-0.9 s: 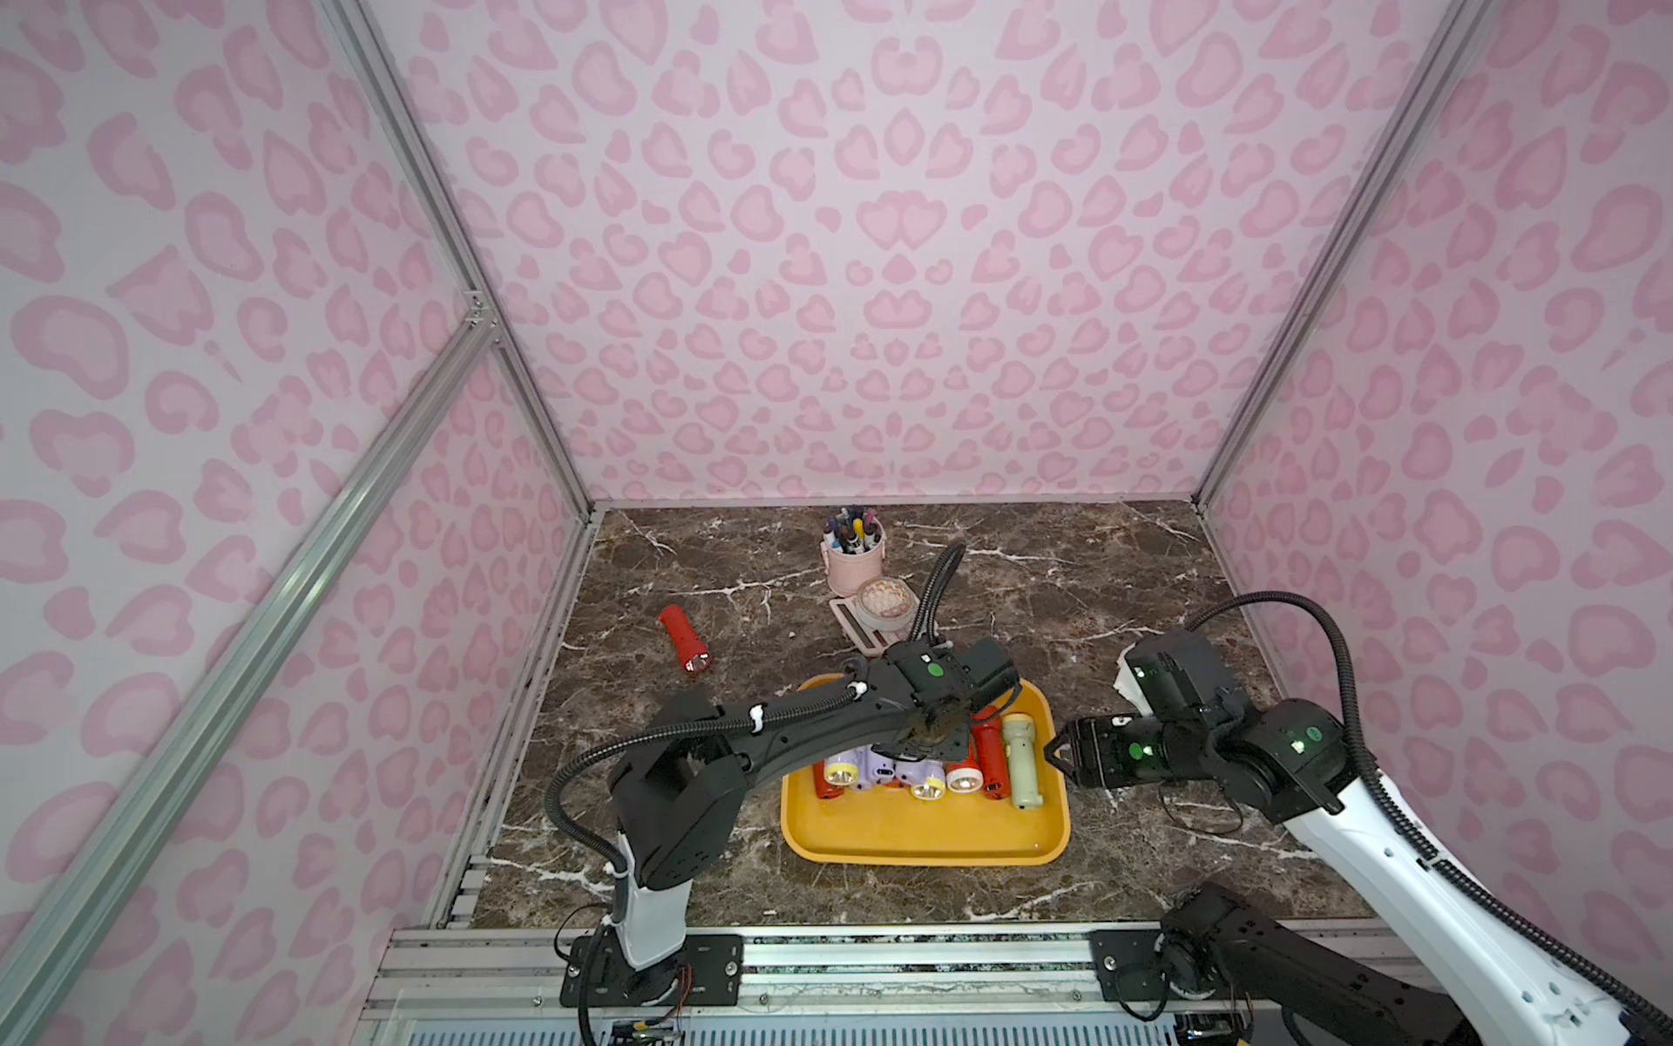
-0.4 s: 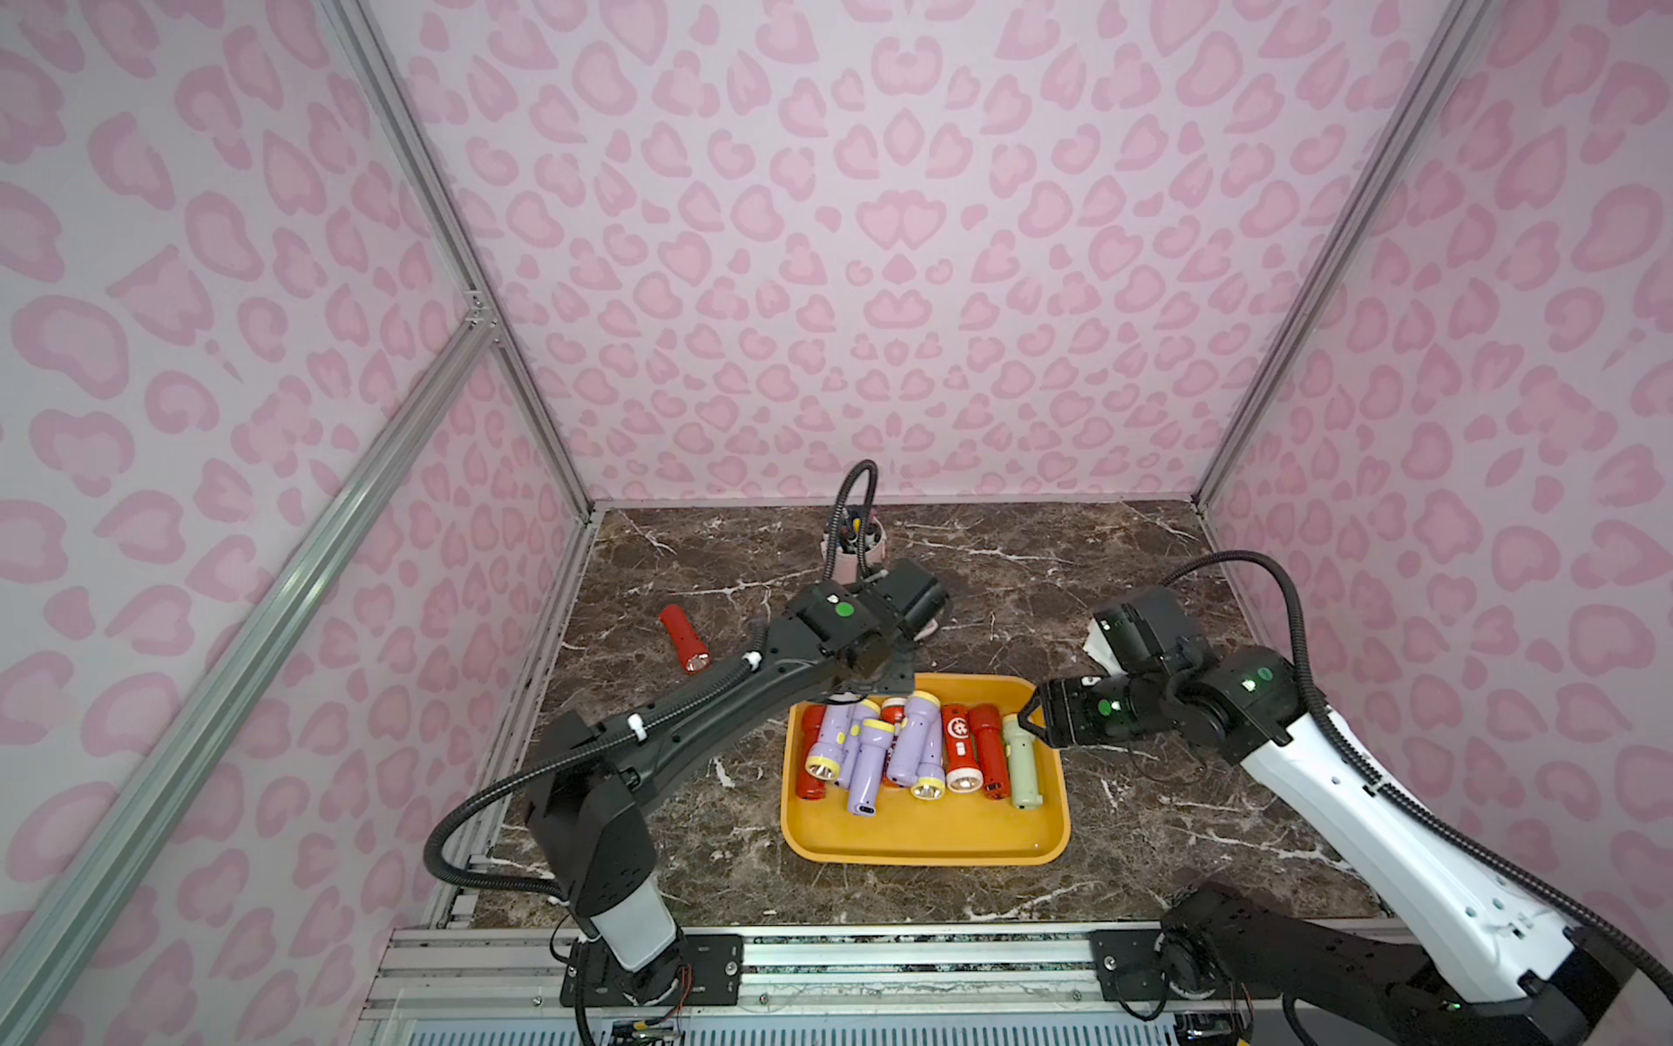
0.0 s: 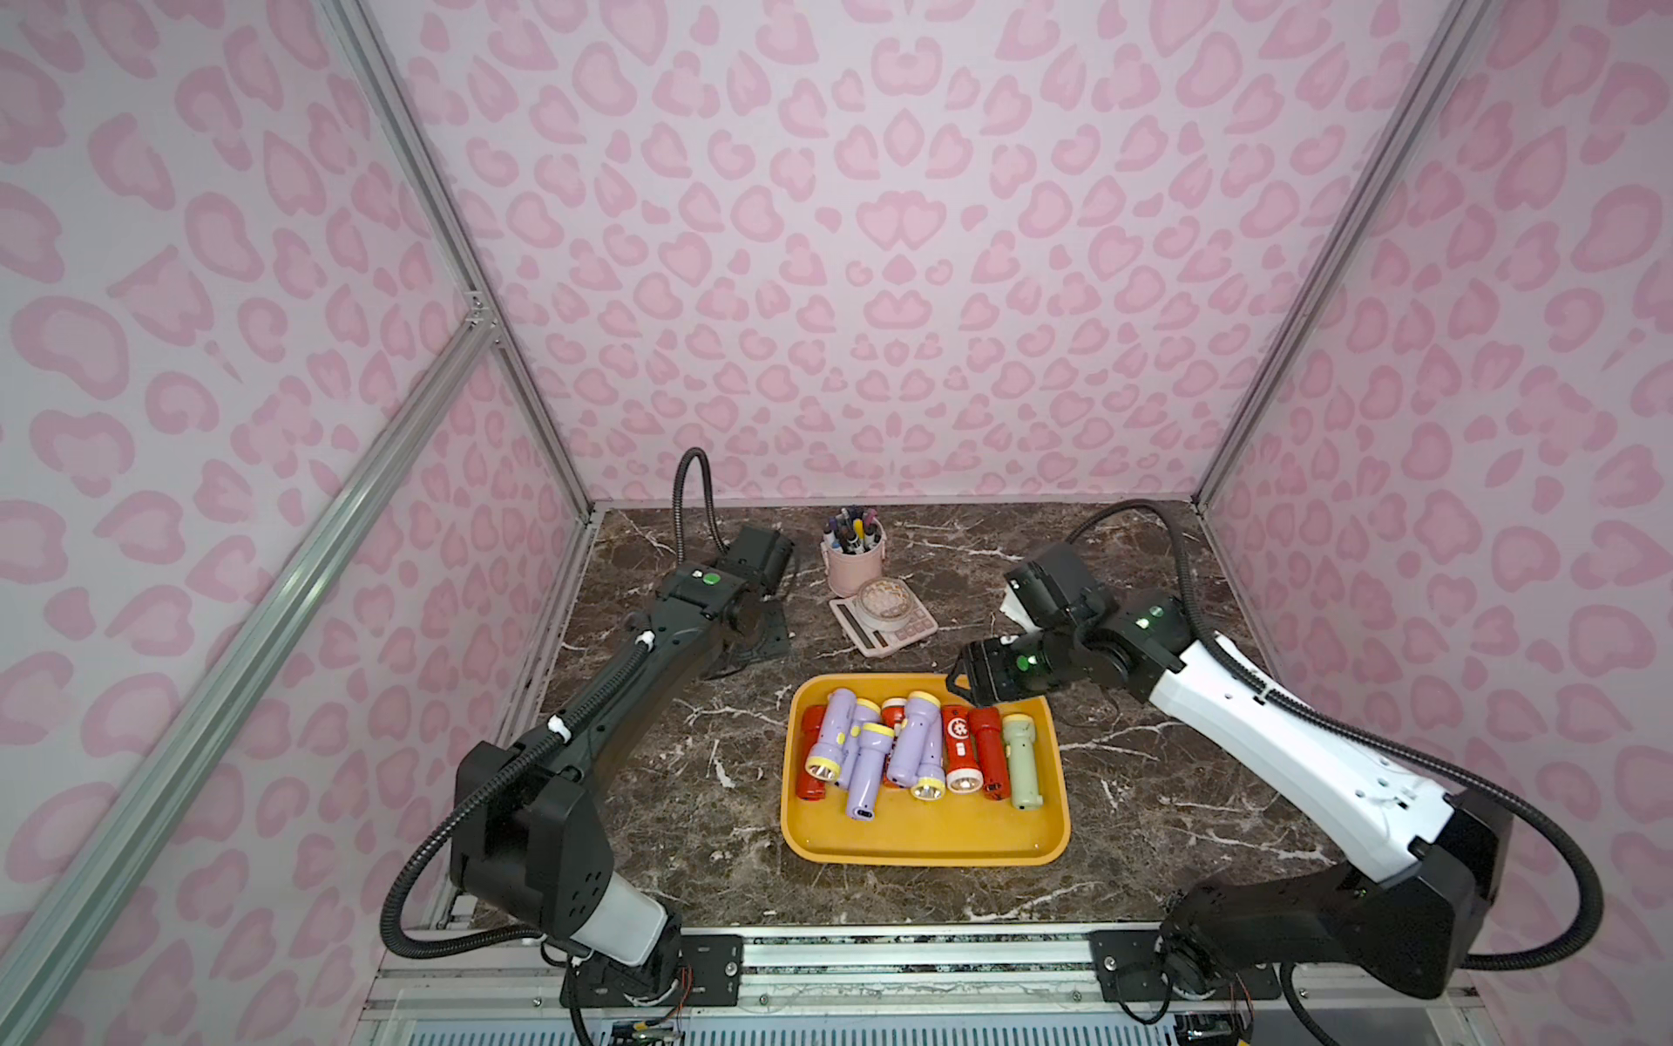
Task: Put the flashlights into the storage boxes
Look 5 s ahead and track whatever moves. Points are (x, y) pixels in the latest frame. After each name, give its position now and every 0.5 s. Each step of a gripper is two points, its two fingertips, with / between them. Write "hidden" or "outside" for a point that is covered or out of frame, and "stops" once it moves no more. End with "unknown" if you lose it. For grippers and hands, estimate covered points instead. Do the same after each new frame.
red flashlight: hidden (682, 635) (683, 636) (685, 638) (704, 647) (781, 682) (903, 732) (954, 748) (957, 748) (954, 735) (952, 726)
robot's left gripper: (731, 650)/(771, 641) (678, 643)/(713, 630) (671, 644)/(702, 631) (680, 650)/(702, 640) (694, 640)/(717, 631) (769, 671)/(797, 665) (897, 718)/(926, 718) (941, 738)/(970, 740) (940, 737)/(969, 740) (935, 732)/(962, 735) (923, 701)/(995, 709)
robot's right gripper: (949, 666)/(986, 695) (884, 612)/(921, 639) (903, 590)/(938, 616) (912, 599)/(948, 624) (940, 630)/(977, 656) (991, 687)/(1028, 716) (1048, 730)/(1083, 764) (1077, 747)/(1111, 784) (1075, 750)/(1110, 788) (1076, 741)/(1111, 780) (1069, 727)/(1105, 765)

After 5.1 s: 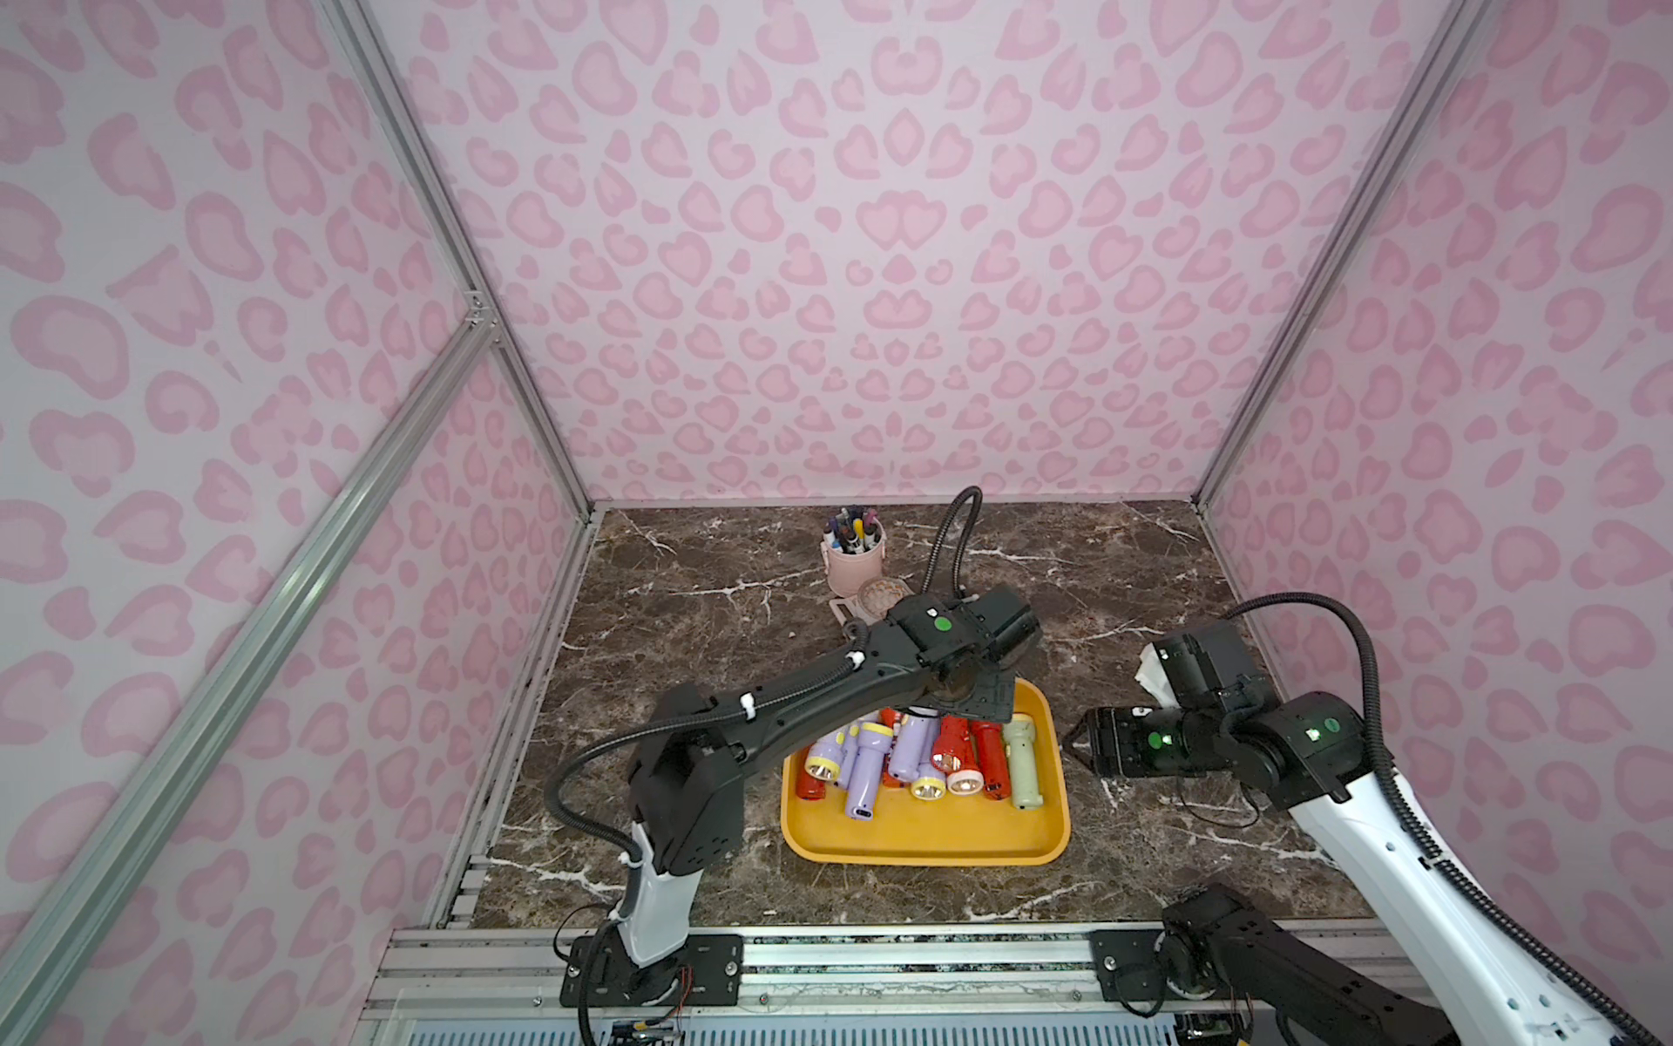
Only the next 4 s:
robot's left gripper: (920, 691)/(992, 700) (639, 666)/(716, 652) (619, 672)/(692, 656) (610, 684)/(681, 666) (601, 692)/(667, 669) (617, 665)/(682, 646) (621, 655)/(685, 638) stops
robot's right gripper: (1069, 724)/(1105, 763) (1085, 672)/(1133, 724) (1120, 631)/(1162, 682) (1122, 613)/(1162, 665) (1155, 616)/(1189, 668) (1146, 628)/(1176, 676) (1108, 617)/(1144, 656) stops

